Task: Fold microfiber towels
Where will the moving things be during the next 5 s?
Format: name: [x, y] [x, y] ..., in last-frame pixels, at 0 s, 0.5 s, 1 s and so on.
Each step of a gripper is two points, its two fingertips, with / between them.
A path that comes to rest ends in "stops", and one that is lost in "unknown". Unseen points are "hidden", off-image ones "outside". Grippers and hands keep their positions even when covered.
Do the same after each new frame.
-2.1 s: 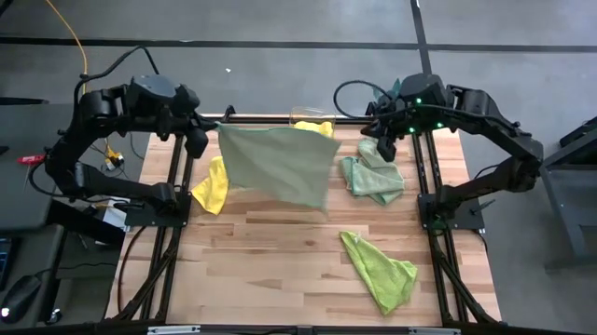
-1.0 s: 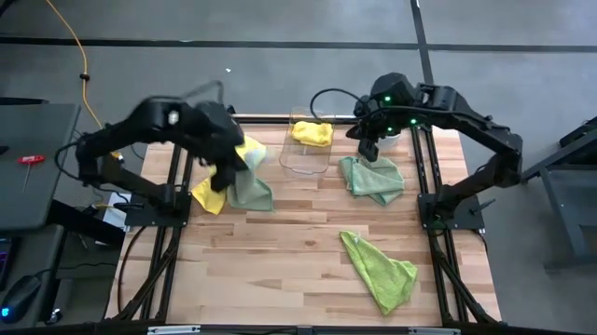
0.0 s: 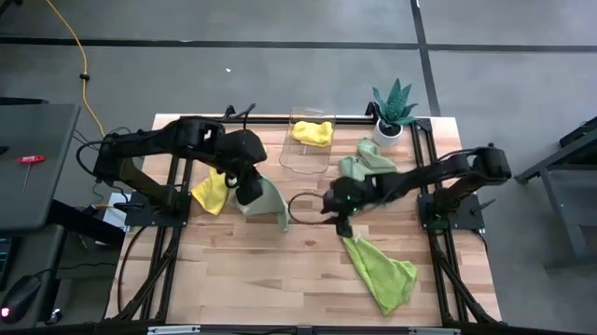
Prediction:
pale green microfiber towel: [260, 199] [261, 198] [262, 196] [262, 196] [262, 195] [265, 193] [279, 187] [291, 178] [292, 165] [293, 189] [286, 215]
robot's left gripper: [259, 177]/[259, 177] [260, 169]/[260, 169] [260, 170]/[260, 170] [260, 170]/[260, 170] [260, 170]/[260, 170] [260, 169]/[260, 169] [243, 150]/[243, 150] [245, 140]/[245, 140] [236, 134]/[236, 134] [238, 192]/[238, 192] [229, 256]/[229, 256]
robot's right gripper: [321, 224]/[320, 215] [291, 242]/[291, 233] [293, 240]/[295, 231] [284, 235]/[286, 225] [283, 228]/[285, 219] [286, 223]/[286, 222] [331, 199]/[331, 199] [358, 155]/[358, 155] [354, 146]/[354, 146] [345, 199]/[345, 199] [331, 253]/[331, 253]

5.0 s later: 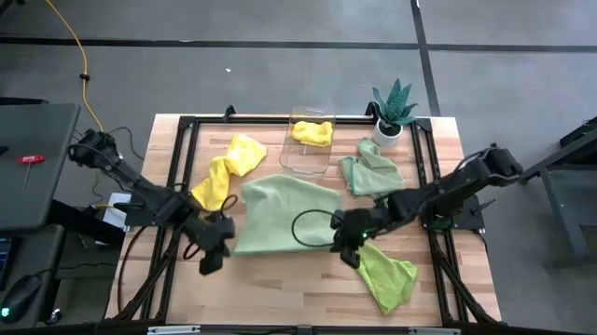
pale green microfiber towel: [286, 215] [280, 234] [278, 254] [276, 264] [275, 254] [277, 254] [278, 254] [279, 258] [278, 262] [279, 257] [280, 254]
robot's left gripper: [229, 256]/[229, 256] [218, 278]/[218, 278] [218, 314]/[218, 314] [222, 279]/[222, 279] [223, 241]/[223, 241] [231, 237]/[231, 237] [223, 268]/[223, 268] [219, 286]/[219, 286] [211, 299]/[211, 299] [229, 254]/[229, 254] [231, 234]/[231, 234]
robot's right gripper: [331, 253]/[331, 253] [321, 292]/[321, 292] [333, 315]/[333, 315] [318, 278]/[318, 278] [319, 246]/[319, 246] [325, 247]/[325, 247] [335, 271]/[335, 271] [339, 285]/[339, 285] [340, 291]/[340, 291] [335, 253]/[335, 253] [331, 238]/[331, 238]

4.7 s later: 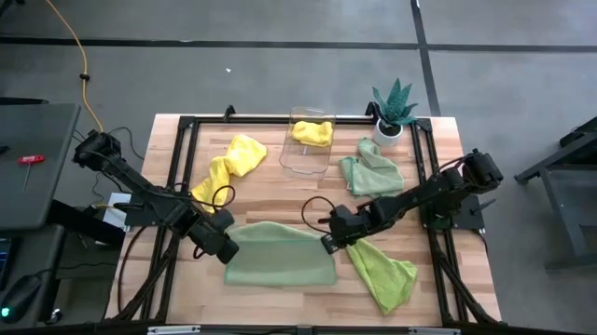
robot's left gripper: [231, 245]/[231, 245] [231, 232]/[231, 232] [228, 229]/[229, 230] [226, 229]/[230, 234] [226, 261]/[225, 270] [232, 272]/[230, 280] [232, 272]/[230, 280] [232, 272]/[231, 279] [232, 272]/[231, 280] [232, 272]/[231, 280] [229, 278]/[228, 283]
robot's right gripper: [333, 244]/[333, 244] [330, 234]/[330, 234] [329, 233]/[331, 232] [325, 227]/[333, 221] [332, 260]/[335, 249] [329, 260]/[332, 250] [325, 279]/[323, 267] [331, 287]/[329, 275] [327, 289]/[325, 279] [329, 285]/[327, 275] [330, 283]/[329, 277]

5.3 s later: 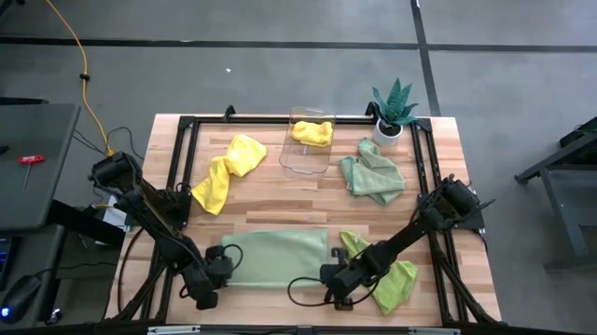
pale green microfiber towel: [273, 259] [264, 274] [264, 267] [264, 268] [264, 268] [264, 268] [264, 268] [265, 268] [270, 267] [293, 259] [315, 251]
robot's left gripper: [224, 287]/[224, 287] [212, 293]/[212, 293] [217, 263]/[217, 263] [217, 261]/[217, 263] [210, 253]/[212, 260] [222, 261]/[223, 270] [228, 266]/[229, 274] [229, 266]/[231, 274] [230, 265]/[232, 273] [239, 252]/[239, 261] [248, 253]/[249, 259]
robot's right gripper: [329, 288]/[329, 287] [323, 292]/[323, 292] [318, 264]/[318, 264] [318, 260]/[318, 260] [316, 257]/[319, 247] [329, 281]/[333, 272] [318, 269]/[326, 265] [313, 269]/[321, 266] [312, 266]/[317, 265] [344, 251]/[344, 251] [357, 240]/[358, 240]

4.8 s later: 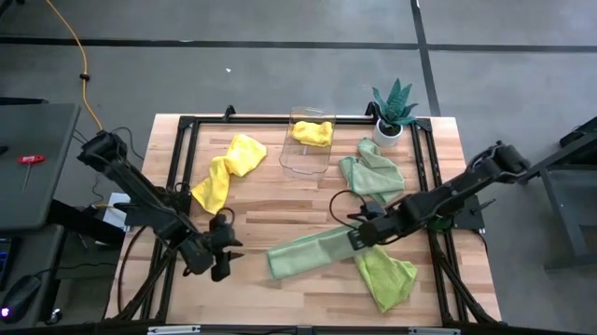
pale green microfiber towel: [317, 250] [312, 252] [301, 254] [293, 256] stops
robot's left gripper: [242, 246]/[243, 255] [258, 268]/[258, 268] [268, 264]/[268, 264] [271, 262]/[271, 262] [271, 262]/[271, 262] [271, 262]/[271, 262] [271, 262]/[271, 262] [271, 262]/[271, 262] [271, 261]/[271, 261] [271, 261]/[271, 261] [268, 268]/[268, 268]
robot's right gripper: [361, 240]/[361, 240] [348, 244]/[348, 244] [324, 255]/[324, 255] [293, 256]/[293, 256] [286, 260]/[286, 260] [274, 254]/[279, 252] [291, 255]/[298, 247] [314, 251]/[314, 251] [303, 245]/[303, 244] [285, 231]/[285, 231] [311, 242]/[311, 242]

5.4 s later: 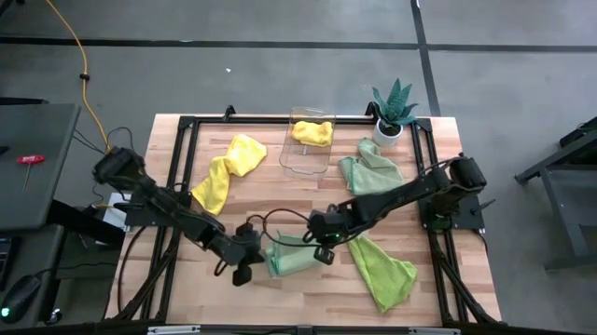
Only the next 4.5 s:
robot's left gripper: [263, 262]/[263, 262] [281, 255]/[281, 255] [292, 269]/[292, 269] [285, 268]/[285, 268] [283, 269]/[283, 269] [283, 270]/[283, 270] [283, 269]/[283, 269] [283, 270]/[283, 270] [283, 270]/[283, 270] [293, 259]/[293, 259]
robot's right gripper: [318, 242]/[318, 242] [329, 246]/[329, 246] [318, 241]/[318, 241] [309, 248]/[309, 248] [305, 227]/[305, 227] [310, 221]/[310, 221] [303, 240]/[303, 240] [306, 218]/[306, 218] [318, 240]/[318, 240] [323, 243]/[323, 243]

